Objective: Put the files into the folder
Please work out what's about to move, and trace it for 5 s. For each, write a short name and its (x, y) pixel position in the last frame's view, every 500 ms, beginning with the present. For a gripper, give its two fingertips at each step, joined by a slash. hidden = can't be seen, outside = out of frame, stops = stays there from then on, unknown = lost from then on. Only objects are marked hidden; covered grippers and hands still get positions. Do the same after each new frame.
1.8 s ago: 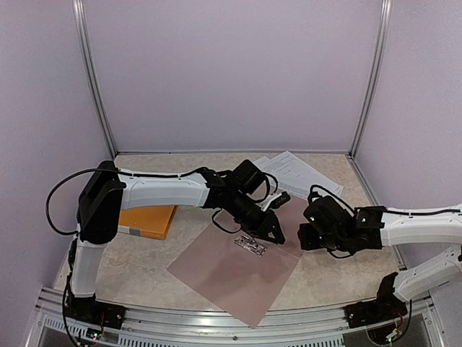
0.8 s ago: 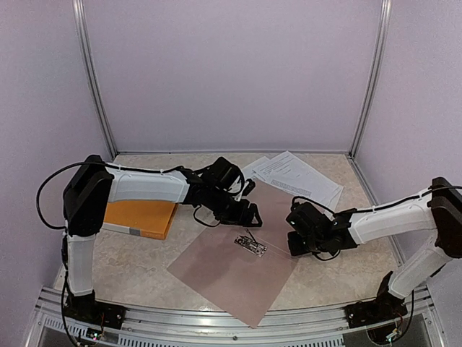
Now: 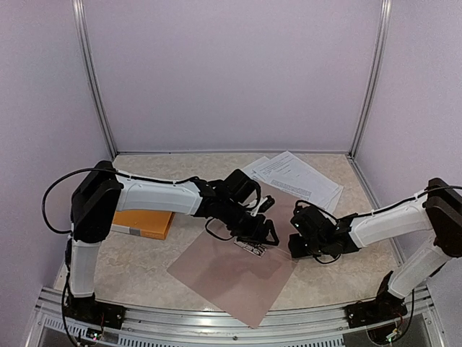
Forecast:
robot's left gripper: (263, 243)/(278, 244) (266, 249)/(280, 250) (259, 223)/(275, 227) (249, 215)/(267, 219) (244, 205)/(262, 207) (243, 208)/(260, 209) (244, 209)/(261, 210) stops
robot's right gripper: (289, 245)/(300, 243) (293, 242)/(305, 241) (307, 212)/(324, 212) (317, 176)/(338, 179) (325, 176)/(342, 180) (326, 183)/(339, 186) (328, 186)/(344, 188) (331, 189)/(347, 191) (333, 189)/(345, 191) (337, 190)/(341, 191) (337, 184)/(350, 185)

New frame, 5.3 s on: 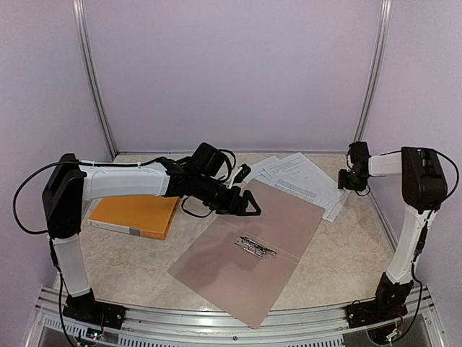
stack of white printed sheets: (305, 184) (305, 184) (305, 184) (307, 182) (310, 181) (319, 177) (333, 163) (316, 167) (264, 182) (242, 212) (254, 242)
robot's left gripper: (243, 212)/(260, 213) (243, 212)/(260, 213) (242, 214)/(259, 215) (242, 215)/(259, 216) (242, 215)/(258, 216) (241, 214)/(258, 215) (236, 208)/(254, 206) (226, 198)/(244, 195) (193, 188)/(212, 182) (163, 176)/(182, 168) (184, 200)/(203, 194)
robot's right gripper: (341, 184)/(353, 186) (338, 190)/(348, 191) (342, 191)/(344, 191) (345, 187)/(345, 187) (349, 171)/(349, 171) (353, 160)/(354, 160) (355, 146)/(355, 146) (329, 139)/(329, 139) (262, 146)/(262, 146) (290, 183)/(290, 183) (303, 220)/(303, 220)

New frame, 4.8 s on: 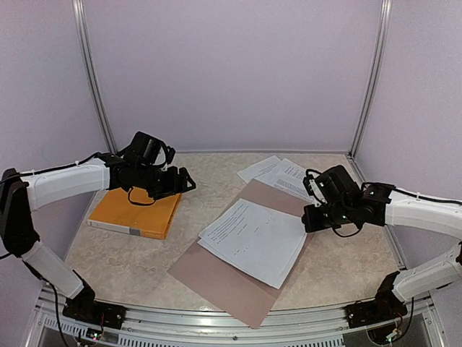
stack of white printed sheets: (255, 241) (251, 244) (241, 251) (237, 252) (234, 254) (233, 257) (234, 256) (234, 256) (231, 257) stops
robot's left gripper: (176, 192)/(195, 186) (200, 240)/(219, 232) (194, 257)/(212, 244) (190, 264)/(206, 249) (194, 263)/(207, 246) (190, 259)/(203, 243) (183, 259)/(198, 244) stops
robot's right gripper: (303, 219)/(303, 219) (300, 234)/(300, 234) (288, 242)/(288, 242) (282, 239)/(282, 239) (278, 250)/(278, 250) (272, 249)/(287, 247) (266, 239)/(286, 233) (257, 247)/(274, 242) (260, 252)/(268, 250) (263, 257)/(272, 255) (266, 262)/(275, 260)

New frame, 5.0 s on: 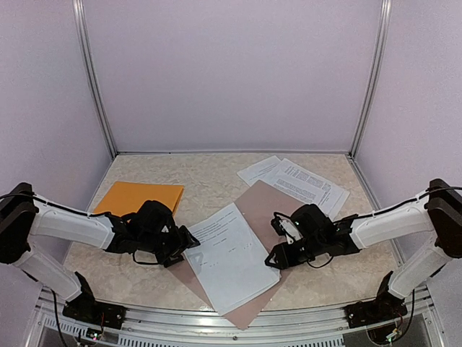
stack of white printed sheets: (230, 258) (229, 259) (230, 252) (234, 233) (241, 227) (247, 235) (244, 248) (244, 237) (247, 230) (252, 227) (257, 224)
robot's left gripper: (184, 257)/(199, 243) (185, 256)/(200, 242) (184, 255)/(199, 241) (189, 252)/(202, 236) (205, 250)/(215, 233) (206, 250)/(218, 234) (197, 249)/(211, 233) (199, 249)/(213, 234) (211, 249)/(222, 232) (217, 249)/(227, 231) (229, 247)/(236, 230)
robot's right gripper: (266, 262)/(275, 260) (263, 262)/(268, 261) (264, 255)/(264, 255) (261, 237)/(261, 237) (260, 221)/(260, 221) (273, 234)/(273, 234) (278, 253)/(278, 253) (271, 238)/(271, 238) (268, 225)/(268, 225) (270, 213)/(270, 213) (275, 214)/(275, 214)

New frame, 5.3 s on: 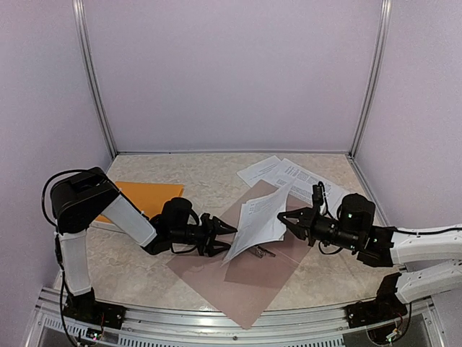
stack of white printed sheets: (260, 222) (261, 224) (262, 226) (265, 223) (268, 219) (267, 222) (266, 225) (266, 225) (266, 224) (271, 222) (267, 205)
robot's left gripper: (231, 246)/(237, 231) (240, 242)/(244, 229) (239, 245)/(244, 231) (241, 248)/(248, 230) (241, 248)/(247, 231) (246, 247)/(251, 230) (245, 247)/(248, 237) (245, 240)/(246, 235) (250, 237)/(252, 230) (251, 244)/(254, 233) (250, 245)/(253, 231)
robot's right gripper: (279, 215)/(279, 215) (281, 218)/(281, 218) (282, 219)/(282, 219) (283, 218)/(283, 218) (284, 207)/(284, 208) (284, 210)/(284, 210) (286, 214)/(286, 214) (287, 218)/(287, 218) (288, 218)/(288, 218) (288, 207)/(288, 207) (280, 196)/(280, 196)

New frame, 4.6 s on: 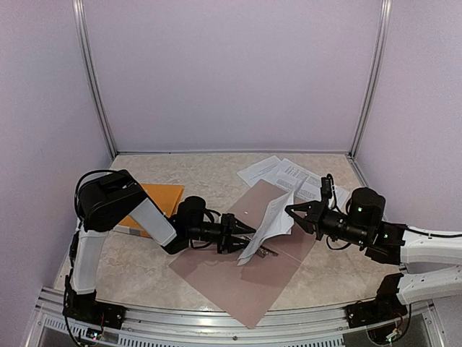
stack of white printed sheets: (273, 220) (264, 199) (249, 185) (239, 180) (235, 178) (234, 175) (235, 173) (238, 179) (238, 183) (239, 182) (241, 178)
orange binder: (136, 210) (136, 210) (127, 209) (122, 208) stops
robot's left gripper: (252, 244)/(255, 232) (244, 248)/(247, 234) (227, 240)/(230, 222) (222, 231)/(222, 209) (227, 209)/(224, 186) (237, 199)/(232, 175) (238, 190)/(234, 172) (236, 184)/(233, 174) (229, 179)/(228, 176) (224, 175)/(223, 171) (222, 172)/(220, 167)
robot's right gripper: (287, 208)/(287, 208) (275, 181)/(275, 181) (253, 171)/(253, 171) (245, 166)/(245, 166) (245, 161)/(245, 161) (244, 159)/(244, 159) (246, 157)/(246, 157) (251, 164)/(251, 164) (260, 169)/(260, 169) (268, 179)/(268, 179) (272, 180)/(272, 180)

